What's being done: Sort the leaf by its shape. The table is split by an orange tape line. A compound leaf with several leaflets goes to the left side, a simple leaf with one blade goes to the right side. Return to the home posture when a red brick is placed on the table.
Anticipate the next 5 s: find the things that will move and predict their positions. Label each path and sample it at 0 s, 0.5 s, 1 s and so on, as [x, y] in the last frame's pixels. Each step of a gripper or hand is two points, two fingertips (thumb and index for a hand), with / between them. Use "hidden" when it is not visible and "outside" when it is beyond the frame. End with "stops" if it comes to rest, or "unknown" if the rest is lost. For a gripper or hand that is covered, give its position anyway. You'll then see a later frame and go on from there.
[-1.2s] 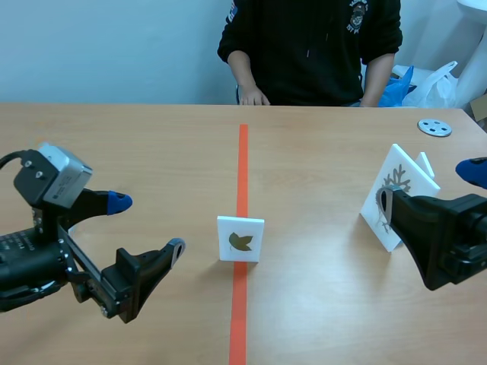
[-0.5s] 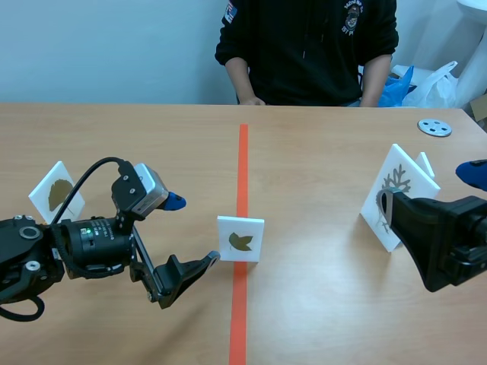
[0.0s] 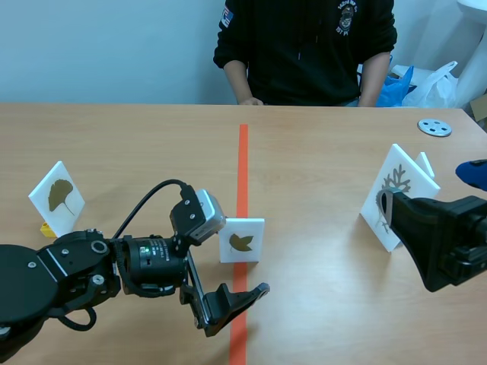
white card with green leaf picture: [240, 240] [240, 240] [240, 240] [236, 232] [231, 217] [193, 205] [152, 209] [112, 218] [73, 227] [76, 230] [76, 230]
hand on the left: [263, 106]/[255, 113] [263, 106]/[255, 113] [263, 106]/[255, 113] [263, 106]/[255, 113] [266, 106]/[257, 113] [267, 105]/[259, 113] [266, 104]/[258, 111] [264, 104]/[256, 110] [263, 103]/[254, 108] [264, 104]/[255, 109] [291, 108]/[286, 115]
hand on the right: outside outside outside outside [391, 90]/[398, 89] outside outside outside [354, 107]/[360, 113] outside [333, 110]/[336, 117]
robot's left gripper: [233, 230]/[261, 280] [237, 222]/[259, 260] [223, 219]/[244, 248] [234, 219]/[238, 224] [234, 214]/[235, 215] [195, 192]/[197, 193] [129, 194]/[131, 194] [77, 209]/[79, 209] [69, 219]/[72, 219] [66, 216]/[72, 215] [58, 203]/[76, 201]

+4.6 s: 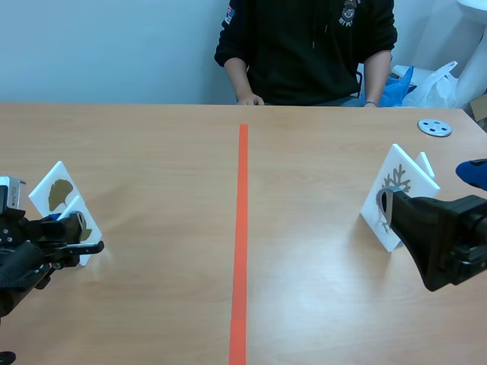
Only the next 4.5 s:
hand on the left: [264, 104]/[256, 109] [298, 109]/[293, 116] outside outside outside outside outside [268, 203]/[194, 201] [263, 148]/[226, 151] [259, 104]/[252, 111]
hand on the right: outside [333, 110]/[336, 117] [327, 110]/[331, 117] [321, 110]/[325, 117] [317, 109]/[320, 117] outside outside outside outside outside
robot's left gripper: [66, 216]/[72, 215] [47, 193]/[73, 190] [64, 120]/[105, 119] [113, 152]/[182, 177] [97, 170]/[167, 190] [96, 172]/[167, 192] stops

